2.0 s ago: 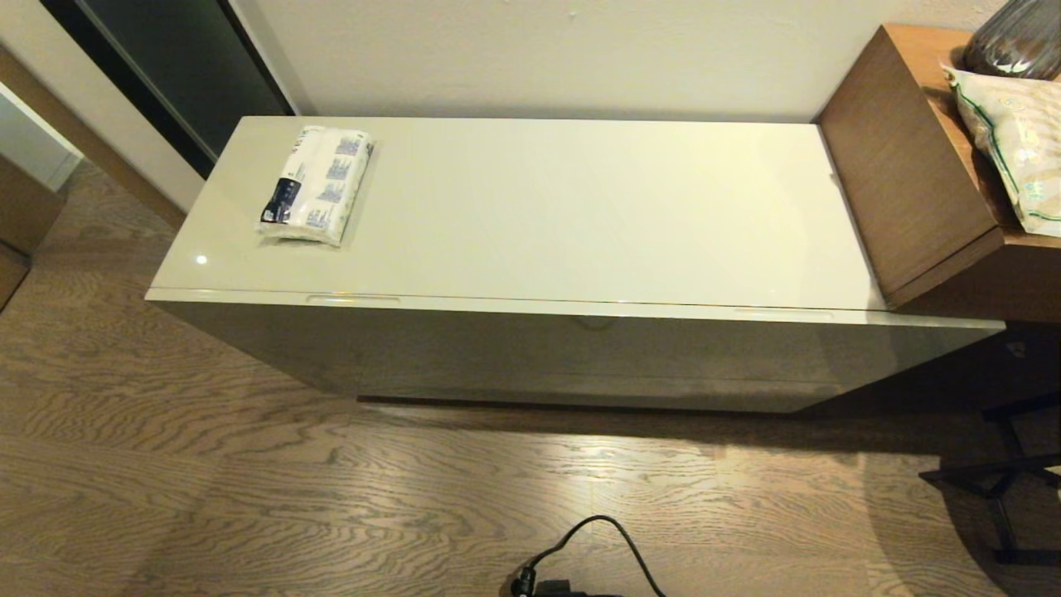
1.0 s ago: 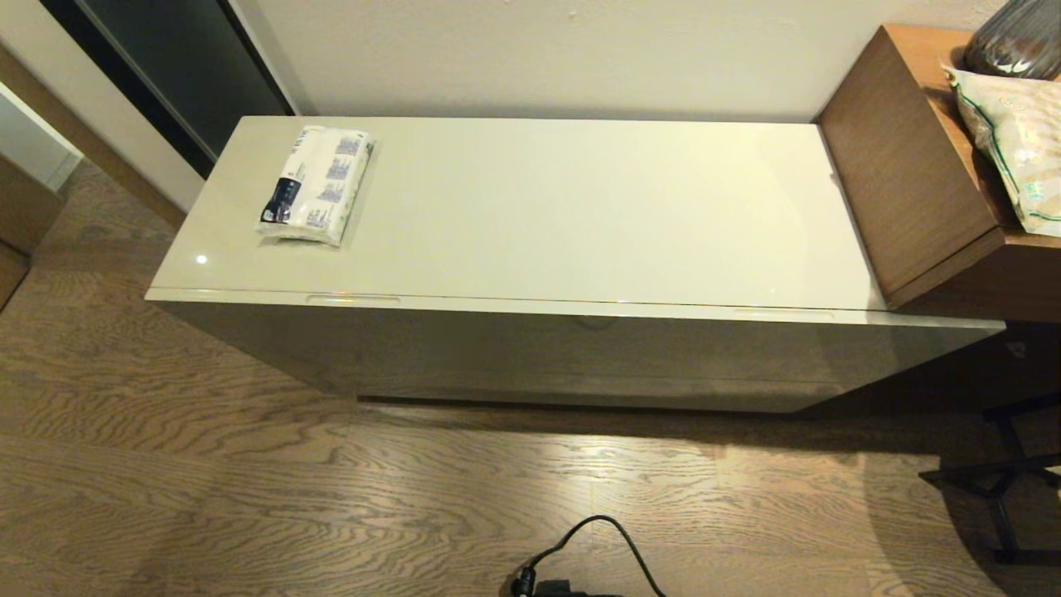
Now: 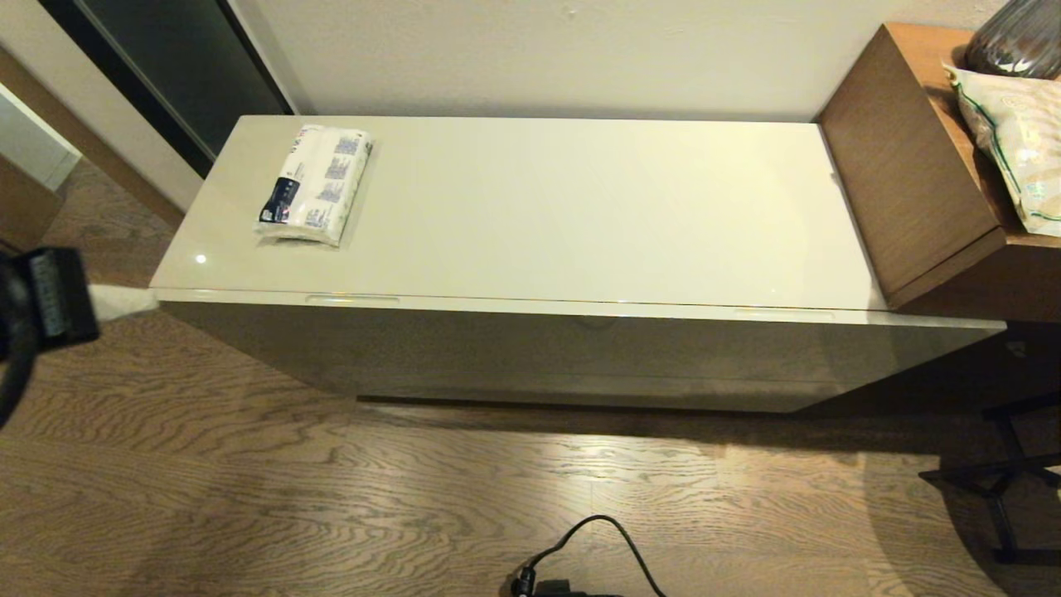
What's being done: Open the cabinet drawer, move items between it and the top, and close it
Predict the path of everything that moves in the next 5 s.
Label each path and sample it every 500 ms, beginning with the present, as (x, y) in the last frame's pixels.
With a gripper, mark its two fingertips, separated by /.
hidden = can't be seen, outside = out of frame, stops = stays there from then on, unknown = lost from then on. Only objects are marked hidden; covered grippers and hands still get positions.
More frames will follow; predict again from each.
glossy white cabinet drawer: (572, 318) (572, 318) (572, 318) (572, 318) (572, 318) (571, 340) (566, 393) (562, 443) stops
robot's left gripper: (150, 315)/(154, 314) (276, 294)/(279, 293) (322, 307)/(326, 307) (347, 303)/(350, 303) (353, 306)/(356, 306) (352, 363)/(355, 363) (337, 471)/(341, 471) (307, 423)/(311, 422) (271, 331)/(275, 330) (258, 237)/(302, 229) (256, 197)/(324, 197)

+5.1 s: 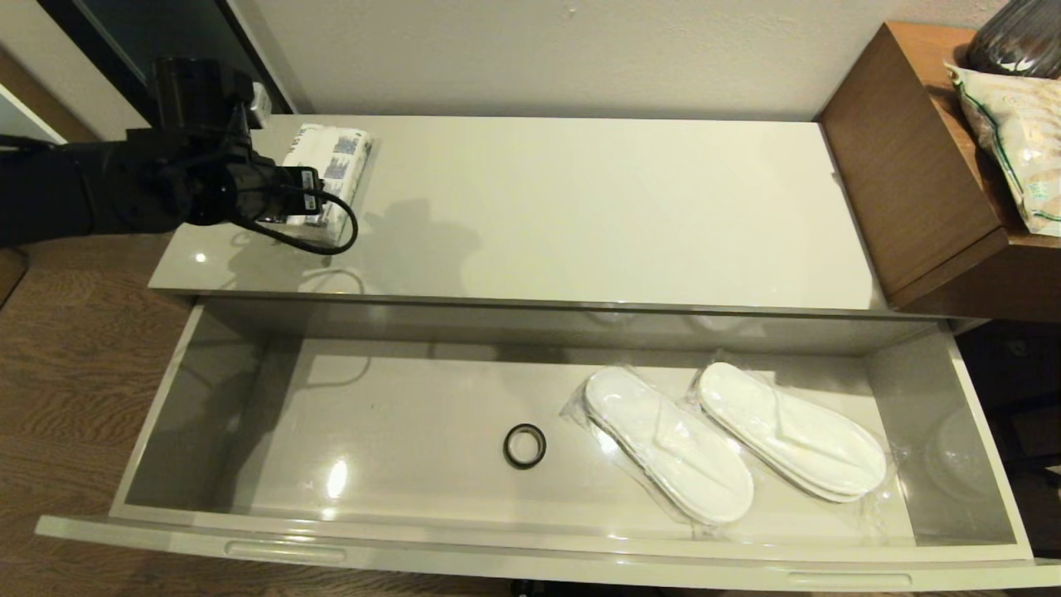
white tissue pack: (317, 186) (314, 186) (321, 179) (335, 209) (398, 318) (469, 387) (487, 402) (479, 396) (465, 421) (459, 436) (459, 436)
robot's left gripper: (259, 195)/(329, 195) (285, 218)/(354, 221) (299, 222)/(344, 225) (285, 222)/(318, 222) (354, 372)/(389, 382) (426, 419)/(459, 430) (449, 444)/(480, 453) (453, 444)/(482, 450) (424, 430)/(468, 438) (392, 409)/(461, 418) (212, 405)/(217, 404)

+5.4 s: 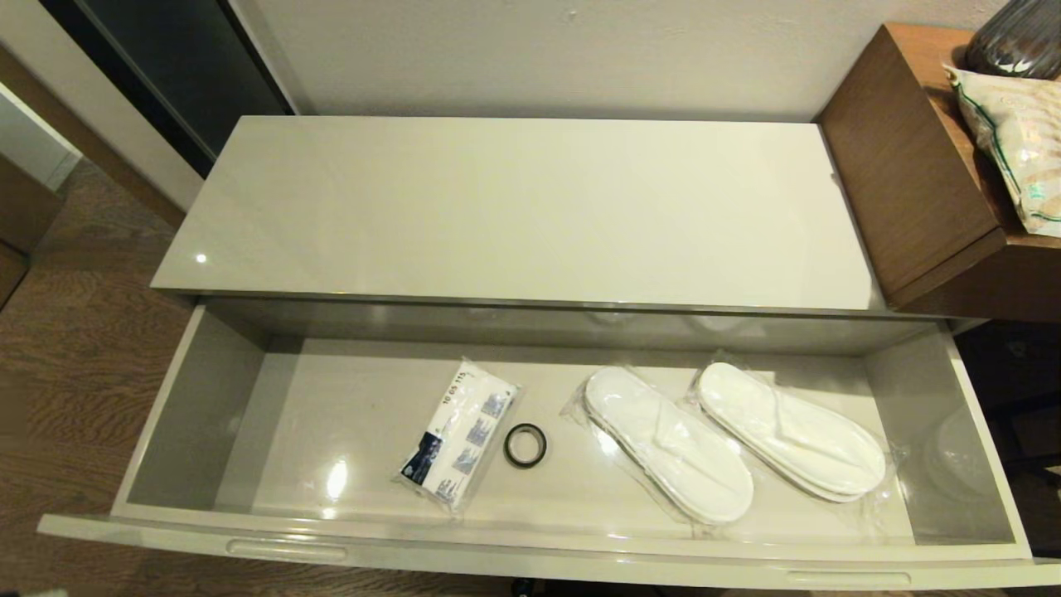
white tissue pack: (459, 436) (459, 436) (459, 436) (459, 436) (459, 433) (472, 335) (482, 292) hidden hidden hidden hidden
glossy white cabinet drawer: (562, 443) (562, 443) (562, 443) (562, 443) (564, 438) (568, 366) (571, 331) (572, 318) stops
robot's left gripper: outside outside outside outside (285, 555)/(289, 553) (336, 431)/(339, 429) (353, 340)/(355, 339) (314, 281)/(317, 280) (40, 288)/(46, 286) outside outside

